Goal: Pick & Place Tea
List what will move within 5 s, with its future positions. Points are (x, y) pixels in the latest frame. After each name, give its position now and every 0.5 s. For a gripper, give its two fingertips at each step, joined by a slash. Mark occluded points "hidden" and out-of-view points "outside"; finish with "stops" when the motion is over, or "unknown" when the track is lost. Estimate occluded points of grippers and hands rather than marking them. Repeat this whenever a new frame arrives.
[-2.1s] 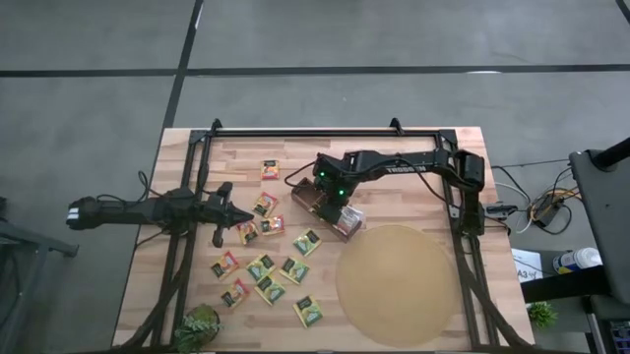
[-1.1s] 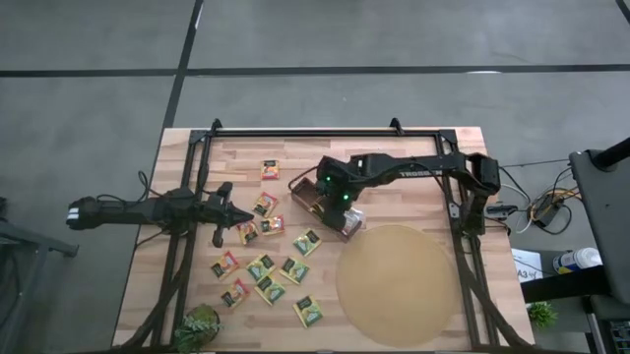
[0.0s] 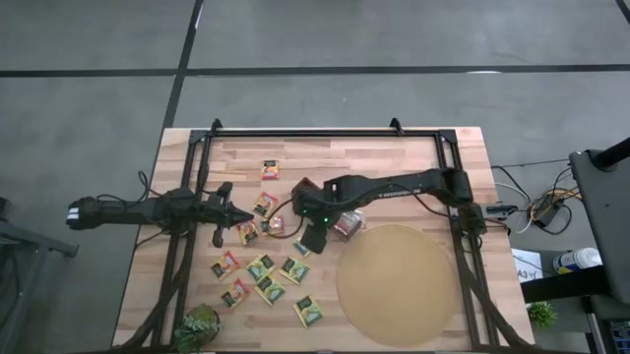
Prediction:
robot's right gripper: (311, 235)/(315, 226) (307, 246)/(310, 235) (312, 242)/(310, 231) (313, 238)/(310, 227) (313, 237)/(308, 226) (316, 241)/(313, 230) (313, 243)/(314, 232) (311, 244)/(312, 233) (310, 242)/(310, 231) (308, 245)/(302, 235) (308, 238)/(303, 229)

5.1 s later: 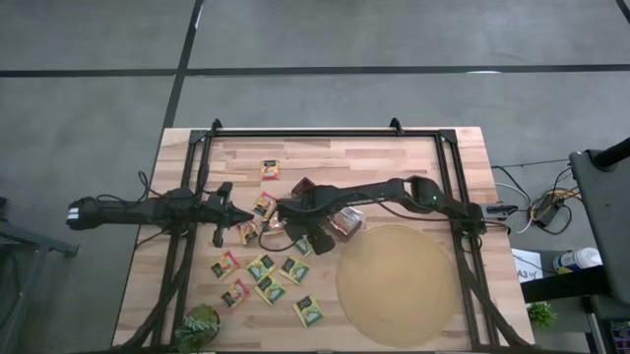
robot's right gripper: (309, 238)/(304, 229) (308, 237)/(304, 227) (309, 238)/(312, 228) (312, 248)/(321, 241) (309, 246)/(320, 242) (312, 250)/(323, 253) (313, 240)/(323, 245) (313, 241)/(323, 245) (319, 243)/(319, 243) (305, 235)/(305, 235) (317, 212)/(317, 212)

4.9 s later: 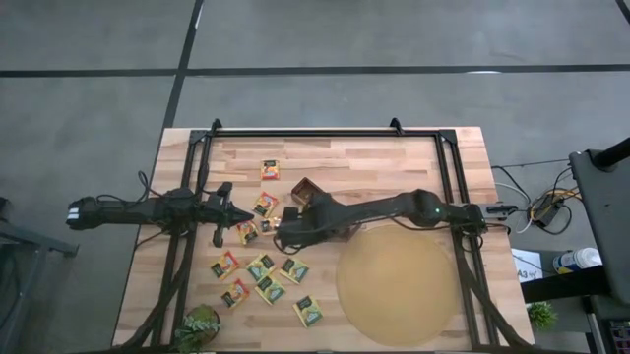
green and yellow tea bag: hidden (311, 194) hidden hidden hidden hidden (337, 175) (332, 186) (332, 189) stops
robot's right gripper: (313, 217)/(313, 217) (322, 195)/(322, 195) (325, 181)/(325, 181) (333, 153)/(333, 153) (354, 128)/(354, 128) (365, 157)/(365, 157) (345, 175)/(345, 175) (338, 186)/(338, 186) (338, 191)/(338, 191) stops

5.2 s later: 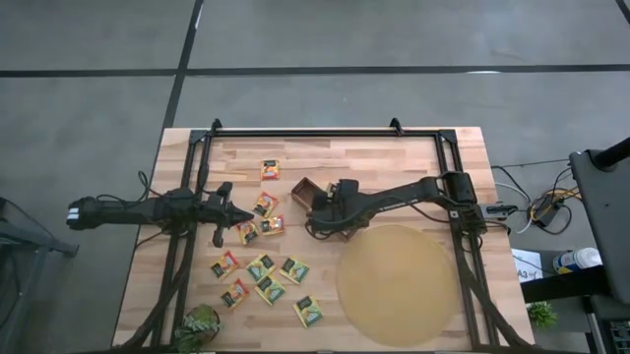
robot's right gripper: (340, 194)/(340, 194) (336, 197)/(340, 197) (346, 194)/(353, 195) (342, 182)/(349, 180) (347, 182)/(347, 181) (345, 185)/(345, 185) (334, 198)/(334, 198) (323, 206)/(323, 206) (318, 210)/(318, 210) (311, 221)/(311, 221) (311, 223)/(311, 223)

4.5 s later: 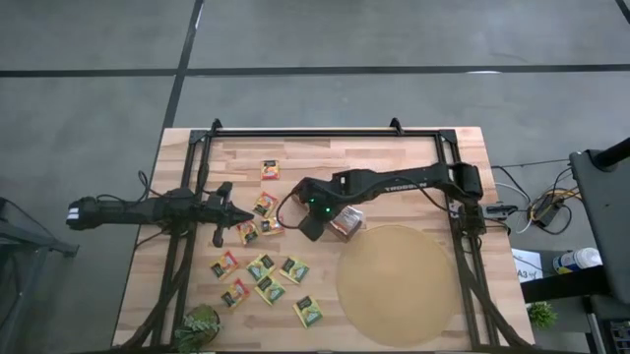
robot's right gripper: (311, 221)/(311, 221) (311, 223)/(311, 223) (328, 211)/(328, 211) (320, 211)/(320, 211) (321, 214)/(321, 214) (321, 214)/(321, 214) (320, 215)/(320, 215) (327, 212)/(327, 212) (321, 208)/(321, 208) (318, 195)/(318, 195) (328, 198)/(328, 198)

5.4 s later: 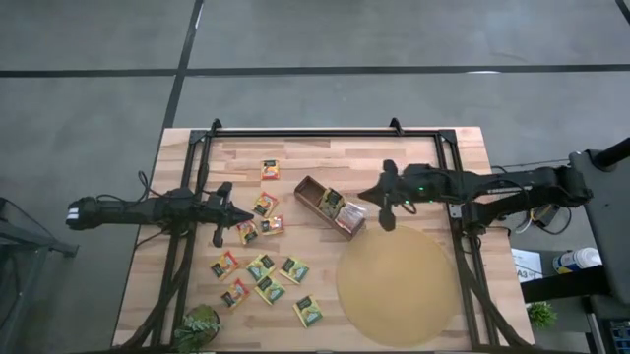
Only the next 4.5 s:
robot's left gripper: (254, 218)/(254, 218) (254, 218)/(254, 218) (254, 218)/(254, 218) (254, 218)/(254, 218) (254, 218)/(254, 218) (254, 218)/(254, 218) (254, 218)/(254, 218) (254, 217)/(254, 217) (226, 192)/(226, 192) (187, 163)/(187, 163)
robot's right gripper: (357, 196)/(357, 196) (379, 205)/(379, 204) (397, 224)/(397, 224) (404, 232)/(404, 232) (403, 225)/(403, 225) stops

